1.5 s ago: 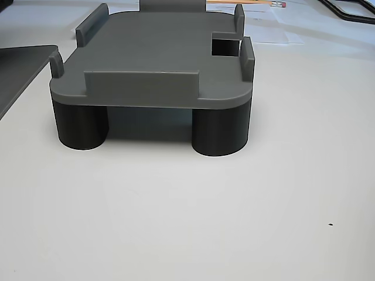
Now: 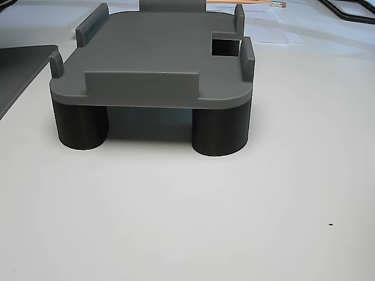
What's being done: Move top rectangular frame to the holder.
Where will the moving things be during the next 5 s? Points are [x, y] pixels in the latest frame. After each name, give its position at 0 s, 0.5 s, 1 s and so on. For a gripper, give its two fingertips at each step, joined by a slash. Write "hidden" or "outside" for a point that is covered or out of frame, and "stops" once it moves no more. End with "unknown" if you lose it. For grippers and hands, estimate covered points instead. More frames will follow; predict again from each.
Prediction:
black rectangular frame with tan adhesive backing: hidden hidden [144, 0] [160, 3] [168, 7] [165, 14] [161, 22] [157, 30] [157, 37] [158, 43] [158, 45]
black robot gripper: outside outside [74, 10]/[89, 5] [78, 25]/[93, 19] [79, 36]/[95, 31] [75, 43]/[91, 39] [71, 48]/[88, 45] [67, 53]/[83, 50] outside outside outside

